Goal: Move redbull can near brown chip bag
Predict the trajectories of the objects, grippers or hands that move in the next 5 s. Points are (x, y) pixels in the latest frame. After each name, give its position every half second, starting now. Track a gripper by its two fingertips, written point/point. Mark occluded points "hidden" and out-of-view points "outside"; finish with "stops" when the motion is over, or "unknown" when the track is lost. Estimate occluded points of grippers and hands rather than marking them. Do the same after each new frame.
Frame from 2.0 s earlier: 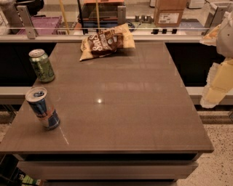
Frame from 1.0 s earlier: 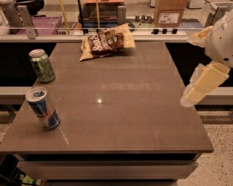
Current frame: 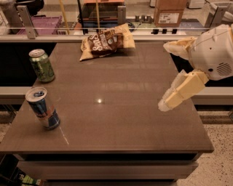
robot gripper with yellow fingers: (165, 46)/(162, 108) (157, 48)/(149, 110) (149, 51)/(137, 112) (135, 58)/(125, 118) (122, 64)/(114, 125) (110, 69)/(101, 129) (102, 72)/(87, 128) (92, 74)/(76, 130) (82, 79)/(66, 134) (73, 82)/(57, 137) (61, 84)/(44, 138)

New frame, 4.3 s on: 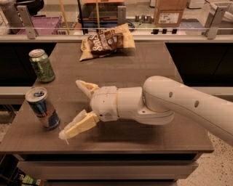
red bull can: (43, 108) (43, 108) (43, 108) (43, 108) (42, 109) (40, 110) (43, 106) (53, 97) (71, 84) (88, 69) (104, 51)
robot gripper with yellow fingers: (77, 82)/(62, 136) (65, 83)/(48, 138) (55, 88)/(41, 133) (47, 94)/(36, 125) (42, 97)/(34, 120) (40, 98)/(33, 118) (43, 95)/(36, 115) (54, 87)/(46, 105) (73, 73)/(63, 91) (91, 59)/(79, 75) (108, 42)/(96, 57)

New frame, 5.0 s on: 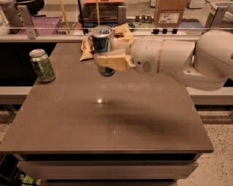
red bull can: (104, 51) (110, 45) (116, 38) (122, 32) (128, 28) (130, 29) (132, 31) (134, 33) (135, 36) (135, 36) (135, 38)
robot gripper with yellow fingers: (108, 42)/(96, 57) (114, 35)/(102, 50) (120, 29)/(109, 43) (126, 23)/(115, 36) (131, 20)/(122, 32) (133, 22)/(124, 32) (135, 23)/(126, 33) (137, 26)/(128, 36) (138, 28)/(130, 38) (137, 29)/(129, 39) (138, 32)/(130, 41)

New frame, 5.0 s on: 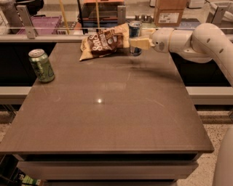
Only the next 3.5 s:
red bull can: (135, 38) (138, 44) (139, 47) stops
robot gripper with yellow fingers: (138, 32)/(130, 41) (140, 37)/(132, 46) (141, 40)/(133, 49) (141, 42)/(132, 51) (140, 43)/(131, 51) (140, 43)/(131, 51) (140, 43)/(131, 51) (140, 44)/(131, 53)

